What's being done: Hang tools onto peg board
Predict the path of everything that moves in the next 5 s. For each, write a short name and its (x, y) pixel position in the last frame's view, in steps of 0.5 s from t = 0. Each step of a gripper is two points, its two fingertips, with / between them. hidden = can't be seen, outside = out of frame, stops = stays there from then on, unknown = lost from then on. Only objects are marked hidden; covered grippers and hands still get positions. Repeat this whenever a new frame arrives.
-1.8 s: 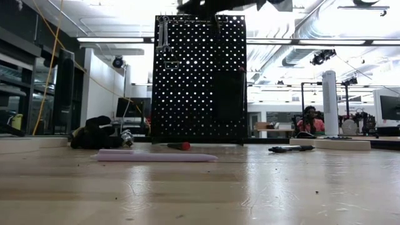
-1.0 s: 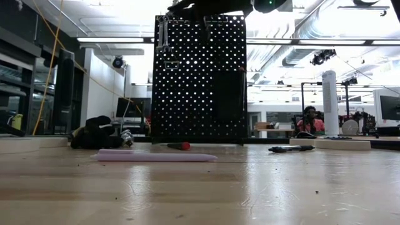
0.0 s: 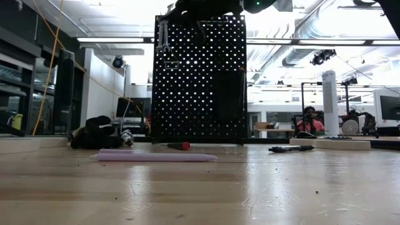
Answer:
silver combination wrench: (169, 14) (171, 22) (173, 29) (174, 36) stops
robot's left gripper: outside outside outside outside outside (130, 26)/(130, 26) (129, 35)/(129, 35) (127, 30)/(127, 30) (131, 35)/(131, 35) stops
robot's right gripper: (165, 18)/(165, 18) (170, 24)/(170, 24) (171, 31)/(173, 33) (177, 23)/(186, 33) (202, 12)/(210, 23) (237, 38)/(245, 45) (276, 96)/(271, 94) (399, 129)/(390, 126) (399, 134)/outside (295, 133)/(316, 137) (303, 153)/(321, 156)

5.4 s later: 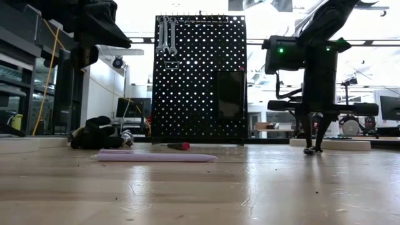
black pen: (311, 151) (345, 151) (358, 152) (358, 152) (358, 152) (347, 151) (319, 150) (294, 151) (291, 151) (276, 151) (269, 150)
robot's left gripper: (131, 35)/(131, 35) (135, 38)/(135, 38) (136, 39)/(136, 39) (136, 39)/(136, 39) (137, 39)/(137, 39) (137, 39)/(137, 39) (160, 43)/(160, 43) (227, 101)/(229, 98) (255, 139)/(260, 137) (246, 146)/(249, 147) (238, 164)/(238, 164)
robot's right gripper: (320, 159)/(321, 159) (314, 131)/(314, 131) (361, 126)/(363, 126) (373, 140)/(391, 142) (374, 141)/(374, 141) (384, 158)/(384, 158) (384, 160)/(384, 160) (332, 162)/(332, 162) (329, 164)/(329, 164) (317, 168)/(317, 168) (313, 151)/(313, 151)

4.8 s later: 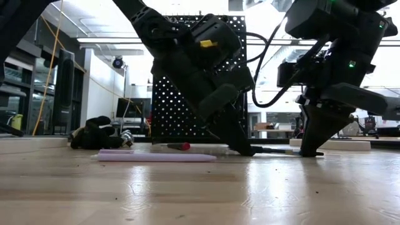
black pen: (276, 151) (259, 150) (242, 97) (224, 44) hidden hidden hidden hidden (241, 29) (234, 50) hidden
robot's left gripper: (237, 168)/(238, 168) (230, 150)/(230, 150) (232, 117)/(233, 116) (218, 42)/(218, 41) outside outside outside outside (180, 15)/(186, 2) (162, 14)/outside (154, 19)/(160, 3)
robot's right gripper: (316, 167)/(316, 167) (310, 113)/(310, 113) (311, 89)/(311, 89) (302, 65)/(302, 65) outside outside outside outside (240, 9)/(241, 9) (228, 52)/(229, 52) (221, 45)/(235, 47)

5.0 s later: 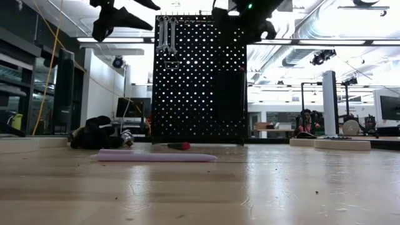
red-capped screwdriver: (176, 146) (176, 146) (176, 146) (178, 146) (179, 147) (198, 101) (202, 63) (198, 60) (189, 61) (167, 60) (167, 24)
robot's left gripper: (154, 19)/(160, 3) (151, 38)/(156, 25) (124, 57)/(127, 46) (122, 54)/(124, 41) (123, 54)/(125, 41) (130, 50)/(134, 38) (176, 16)/(173, 10) (198, 53)/(196, 51) (192, 58)/(191, 58) (164, 64)/(164, 63) outside
robot's right gripper: (221, 45)/(235, 47) (214, 24)/(226, 37) (176, 89)/(193, 96) (171, 146)/(190, 145) (206, 170)/(209, 169) (232, 98)/(233, 98) (245, 57)/(245, 59) (239, 55)/(240, 56) (236, 44)/(237, 48) (273, 20)/(276, 25) outside

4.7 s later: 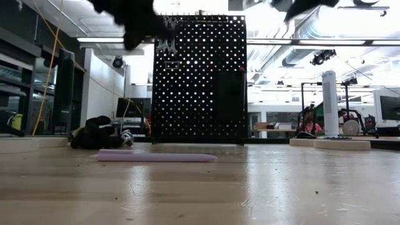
red-capped screwdriver: (166, 36) (167, 17) (172, 9) hidden (240, 41) (236, 58) (226, 86) stops
chrome ratchet wrench: (126, 139) (126, 139) (126, 139) (126, 139) (126, 139) (126, 139) (126, 139) (126, 139) (124, 116) (123, 93) (121, 71)
black work gloves: (96, 134) (96, 134) (96, 134) (96, 134) (96, 134) (96, 134) (96, 134) (96, 134) (87, 134) (77, 134) (68, 134)
robot's left gripper: (174, 29)/(175, 28) outside outside (209, 3)/outside (156, 20)/(160, 9) (145, 18)/(149, 8) (131, 67)/(140, 58) (120, 122)/(136, 120) (119, 145)/(128, 144) (110, 125)/(112, 125) (117, 71)/(117, 69)
robot's right gripper: (271, 9)/(281, 23) outside outside outside (242, 14)/(243, 15) (228, 42)/(236, 46) (235, 2)/(247, 14) (240, 3)/(252, 18) outside/(254, 16) outside/(251, 14) outside/(237, 6)

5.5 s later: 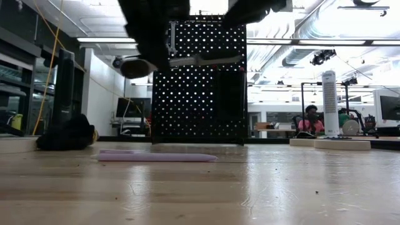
chrome ratchet wrench: (180, 63) (204, 49) (207, 44) (216, 55) (218, 38) hidden hidden hidden hidden hidden hidden
robot's left gripper: (170, 63)/(170, 61) (195, 51)/(196, 49) (200, 47)/(201, 45) (196, 46)/(197, 40) (157, 7)/outside outside outside outside outside outside outside
robot's right gripper: (227, 18)/(224, 27) (246, 44)/(237, 45) (235, 45)/(232, 46) (238, 45)/(237, 48) (245, 44)/(246, 48) outside outside outside outside outside outside

